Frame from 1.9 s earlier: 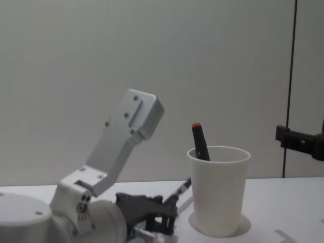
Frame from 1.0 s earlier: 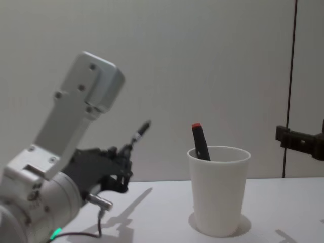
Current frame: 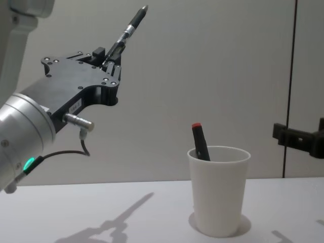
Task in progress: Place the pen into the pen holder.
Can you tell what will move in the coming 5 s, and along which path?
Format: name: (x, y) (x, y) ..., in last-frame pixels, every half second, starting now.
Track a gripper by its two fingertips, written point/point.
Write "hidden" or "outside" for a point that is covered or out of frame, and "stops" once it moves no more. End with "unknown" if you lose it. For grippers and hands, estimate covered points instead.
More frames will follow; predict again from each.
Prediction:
black and silver pen: (123, 38) (151, 59) (167, 67) (166, 57) (164, 47) (163, 42) (161, 39) stops
left gripper: (102, 50)/(117, 53) (129, 70)/(143, 74) (143, 79)/(157, 84) (140, 71)/(154, 76) (137, 63)/(151, 68) (135, 60)/(150, 65) (133, 57)/(148, 63) stops
right gripper: (276, 130)/(323, 124) (256, 99)/(299, 100) (237, 73)/(278, 80) (223, 55)/(261, 66) (209, 36)/(244, 52) (200, 20)/(231, 40) (192, 6)/(220, 28) (188, 1)/(215, 33) (188, 3)/(210, 48) (185, 4)/(197, 56) (175, 0)/(178, 55)

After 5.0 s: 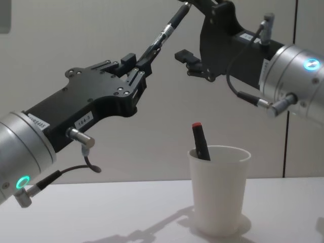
black and silver pen: (161, 38) (161, 38) (161, 38) (161, 38) (161, 38) (161, 38) (161, 37) (163, 34) (169, 28) (181, 21) (212, 12)
left gripper: (132, 56)/(148, 62) (132, 56)/(148, 62) (132, 56)/(148, 62) (132, 56)/(148, 62) (132, 56)/(148, 62) (132, 56)/(148, 61) (132, 55)/(148, 61) (129, 55)/(151, 62) (121, 53)/(160, 66) (115, 52)/(167, 68) (115, 52)/(167, 68)
right gripper: (175, 0)/(178, 55) (172, 0)/(173, 59) (158, 0)/(163, 60) (151, 3)/(157, 57) (145, 7)/(153, 53) (147, 19)/(151, 44) (149, 25)/(151, 39) (150, 22)/(153, 36) (156, 15)/(159, 29) (167, 9)/(170, 22) (200, 5)/(205, 12)

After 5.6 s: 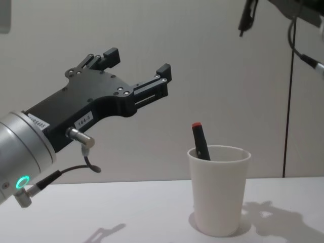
black and silver pen: (251, 1) (258, 27) (234, 63) (216, 79) (220, 84) (217, 121) (205, 180) stops
black marker with red end: (208, 174) (208, 174) (208, 174) (208, 174) (208, 174) (212, 175) (219, 177) stops
left gripper: (115, 52)/(167, 68) (115, 52)/(167, 68) (115, 52)/(167, 68) (115, 52)/(167, 68) (115, 52)/(167, 68) (115, 52)/(167, 68) (115, 52)/(167, 68) (115, 52)/(167, 68) (116, 55)/(167, 71) (118, 68)/(168, 83) (118, 89)/(167, 103)
right gripper: (240, 0)/(248, 0) (244, 17)/(253, 21) (219, 53)/(232, 56) (202, 71)/(217, 73) (204, 71)/(221, 72) (204, 69)/(231, 70) (197, 69)/(238, 68) (224, 45)/(269, 46) (266, 55)/(311, 54) (272, 90)/(318, 86) (278, 126)/(323, 120)

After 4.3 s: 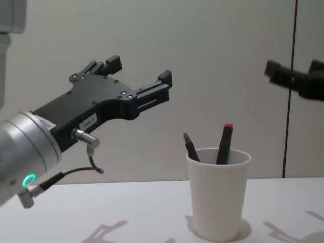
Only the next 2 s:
left gripper: (117, 60)/(168, 75) (119, 82)/(169, 95) (116, 99)/(164, 114) (115, 104)/(162, 119) (115, 104)/(162, 119)
right gripper: (269, 67)/(314, 65) (277, 123)/(323, 117) (279, 131)/(323, 124) stops

